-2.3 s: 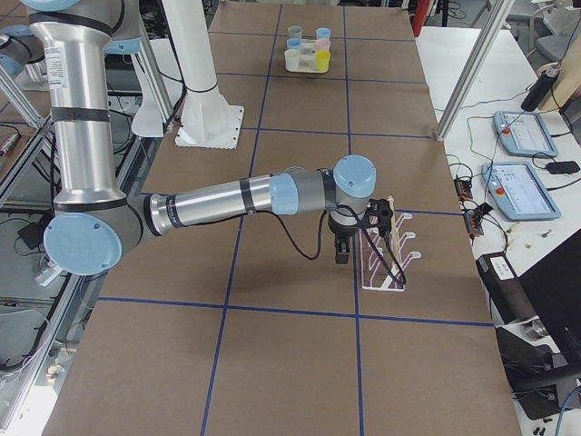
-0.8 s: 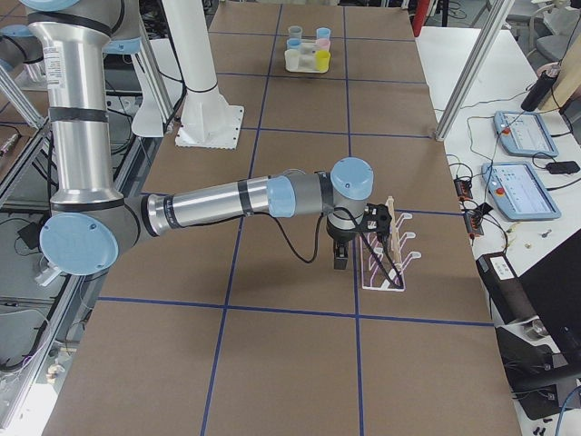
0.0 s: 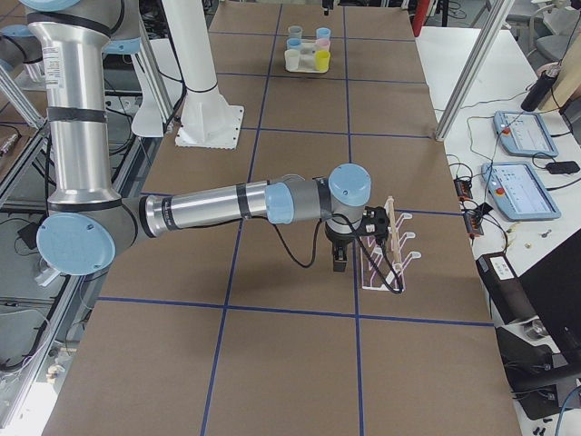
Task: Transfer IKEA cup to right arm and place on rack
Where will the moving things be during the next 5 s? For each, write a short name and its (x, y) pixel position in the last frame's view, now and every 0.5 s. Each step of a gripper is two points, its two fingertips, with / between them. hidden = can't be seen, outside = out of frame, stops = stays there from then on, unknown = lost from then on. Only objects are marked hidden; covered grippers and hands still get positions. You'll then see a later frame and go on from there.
light blue cup: (323, 35) (323, 35) (323, 35) (323, 35) (324, 35) (326, 34) (332, 27) (341, 16) (350, 5) (352, 13) (354, 27)
robot's left gripper: (330, 11)/(326, 17) (332, 15)/(327, 20) (332, 18)/(328, 24) (329, 26)/(324, 31) (328, 29)/(325, 33) (328, 31)/(328, 31) (333, 22)/(333, 22) (340, 5)/(340, 5) outside (351, 5)/(352, 5) (352, 30)/(352, 30)
robot's right gripper: (337, 237)/(338, 267) (337, 239)/(339, 269) (337, 239)/(338, 269) (337, 239)/(338, 269) (337, 239)/(338, 269) (337, 237)/(339, 267) (343, 228)/(345, 257) (350, 189)/(352, 216) (351, 151)/(351, 177) (350, 108)/(344, 132) (353, 76)/(341, 97)

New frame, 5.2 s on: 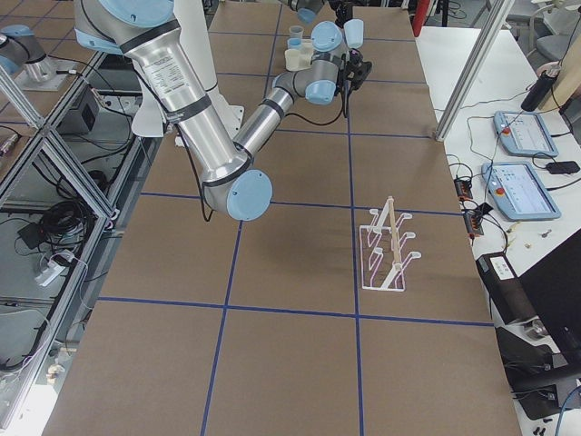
light blue cup: (354, 33) (352, 29) (350, 28) (349, 31) (348, 34) (345, 35) (344, 35) (346, 41) (353, 65) (366, 98) (379, 131)
robot's left gripper: (349, 34)/(349, 34) (346, 32)/(347, 32) (346, 38)/(346, 37) (344, 41)/(345, 40) (342, 43)/(342, 42) (340, 44)/(340, 44) (338, 50)/(343, 38) (336, 53)/(345, 32) stops
robot's right gripper: (360, 67)/(344, 88) (366, 54)/(347, 73) (361, 41)/(343, 59) (358, 35)/(340, 53) (357, 35)/(339, 53) (355, 35)/(338, 52) (351, 36)/(339, 49) (354, 38)/(342, 51) (360, 60)/(349, 76) (378, 100)/(368, 118) (392, 147)/(388, 166)

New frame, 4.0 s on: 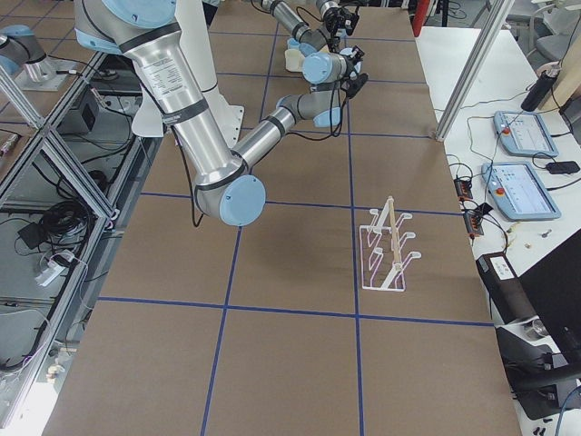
light blue cup: (351, 62) (365, 95) (378, 128) (376, 183) (371, 207) (367, 206) (365, 206) (366, 210) (367, 213) (368, 215) (369, 217)
robot's right gripper: (360, 57)/(348, 72) (375, 96)/(366, 114) (392, 143)/(387, 162) (386, 188)/(386, 206) (372, 198)/(373, 215) (371, 197)/(372, 214) (374, 196)/(374, 213) (375, 199)/(375, 215) (374, 203)/(375, 219) (372, 206)/(373, 222) (371, 196)/(372, 217)

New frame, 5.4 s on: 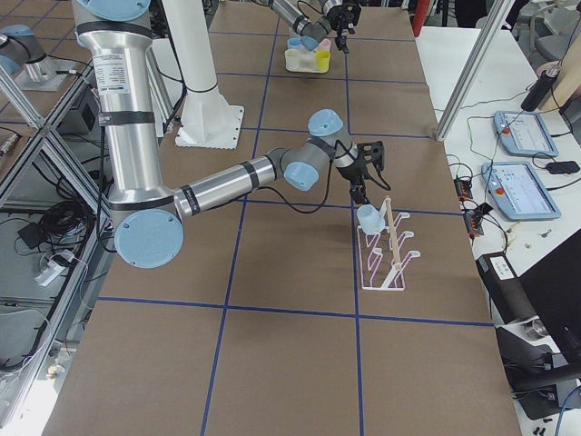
grey cup: (296, 34) (296, 34) (296, 34) (296, 34) (296, 34) (296, 34) (298, 26) (300, 19) (314, 14) (338, 11) (354, 12)
robot's left gripper: (347, 49)/(351, 32) (341, 26)/(339, 18) (322, 16)/(317, 18) (308, 15)/(304, 20) (303, 18)/(299, 23) (301, 25)/(297, 30) (296, 34)/(296, 35) (301, 20)/(301, 20) (313, 13)/(313, 13) (340, 10)/(340, 10) (355, 18)/(355, 18)
robot's right gripper: (367, 177)/(366, 200) (362, 163)/(360, 186) (360, 161)/(358, 185) (356, 156)/(354, 179) (352, 152)/(349, 175) (351, 152)/(348, 176) (351, 152)/(349, 176) (352, 153)/(349, 176) (348, 138)/(344, 162) (337, 81)/(328, 104) (336, 35)/(321, 57)

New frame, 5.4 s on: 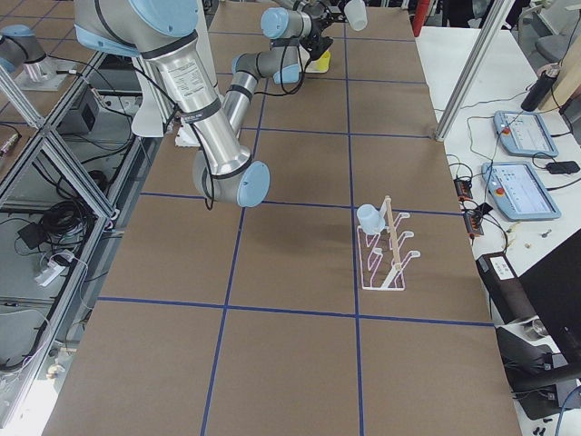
grey cup: (356, 15) (348, 21) (342, 27) (339, 27) (337, 28) (337, 28) (337, 33) (338, 46) (339, 61) (345, 96) (350, 131)
robot's left gripper: (353, 23)/(353, 22) (342, 30)/(343, 29) (336, 35)/(336, 34) (333, 36)/(333, 35) (331, 33)/(332, 33) (331, 33)/(331, 32) (329, 35)/(333, 27) (327, 39)/(337, 19) (332, 41)/(341, 22) (340, 37)/(346, 18) (345, 34)/(347, 18)
robot's right gripper: (339, 20)/(323, 40) (344, 23)/(327, 40) (345, 23)/(328, 41) (346, 21)/(330, 40) (347, 22)/(331, 41) (347, 23)/(332, 40) (346, 24)/(334, 38) (348, 30)/(337, 44) (348, 54)/(338, 70) (354, 93)/(346, 111) (357, 128)/(353, 147)

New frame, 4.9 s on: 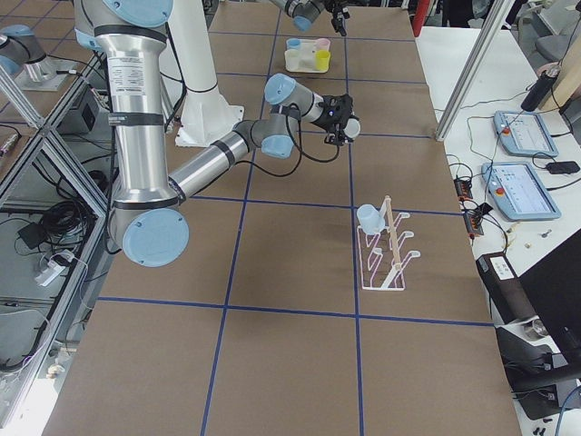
grey cup: (350, 127) (356, 158) (362, 189) (368, 216) (375, 222) (378, 227) (375, 231) (374, 234) (373, 238) stops
robot's left gripper: (344, 34)/(347, 18) (349, 32)/(349, 21) (349, 34)/(348, 24) (348, 34)/(348, 24) (348, 33)/(348, 23) (348, 32)/(347, 22) (348, 32)/(347, 22) (348, 32)/(347, 22) (349, 31)/(348, 21) (355, 19)/(351, 16) (345, 7)/(339, 13)
robot's right gripper: (357, 124)/(353, 143) (357, 162)/(355, 180) (362, 195)/(361, 213) (380, 205)/(380, 222) (389, 211)/(388, 228) (388, 217)/(388, 234) (386, 219)/(385, 236) (384, 221)/(383, 238) (386, 217)/(385, 242) (382, 192)/(383, 217) (369, 171)/(367, 197)

